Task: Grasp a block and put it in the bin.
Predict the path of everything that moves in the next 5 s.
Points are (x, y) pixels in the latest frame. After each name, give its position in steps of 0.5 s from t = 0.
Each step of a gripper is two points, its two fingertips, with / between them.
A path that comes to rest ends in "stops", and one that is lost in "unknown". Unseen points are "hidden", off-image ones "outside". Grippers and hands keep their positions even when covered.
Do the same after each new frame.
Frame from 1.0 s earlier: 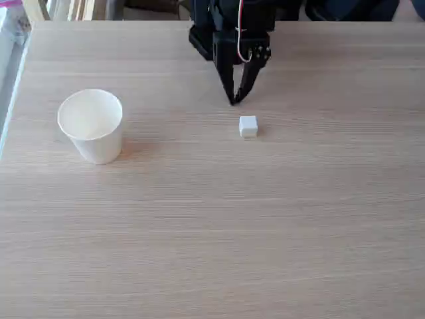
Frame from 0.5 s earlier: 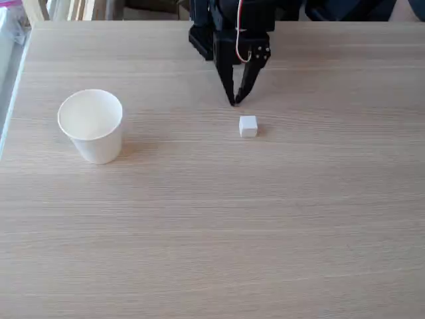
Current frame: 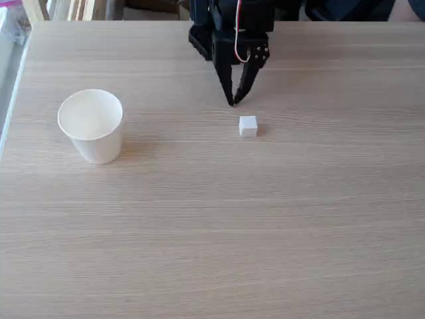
small white cube: (248, 126) (248, 126) (248, 126) (248, 126) (248, 126) (248, 126) (248, 126) (248, 126) (247, 127) (245, 127) (231, 126)
gripper: (233, 103)/(233, 103) (233, 103)/(233, 103) (234, 106)/(234, 106) (233, 109)/(233, 109) (238, 109)/(254, 107) (241, 116)/(264, 113) (238, 123)/(262, 120) (237, 127)/(261, 124) (237, 129)/(255, 127) (237, 130)/(249, 128) (229, 134)/(241, 134)

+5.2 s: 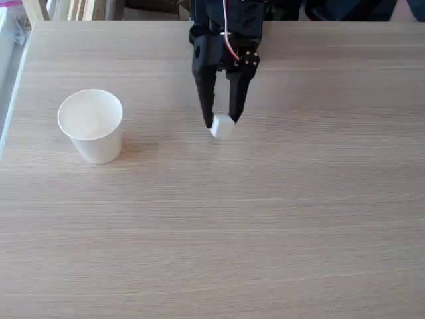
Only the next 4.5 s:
small white cube: (222, 126) (164, 109) (127, 95) (105, 101) (90, 104) (87, 112) hidden hidden hidden hidden
gripper: (211, 130)/(224, 132) (146, 107)/(160, 114) (118, 97)/(132, 105) (99, 102)/(112, 110) (84, 100)/(97, 109) (83, 100)/(102, 114) (96, 102)/(98, 102) (176, 119)/(177, 119) (233, 120)/(233, 120) (231, 107)/(231, 107)

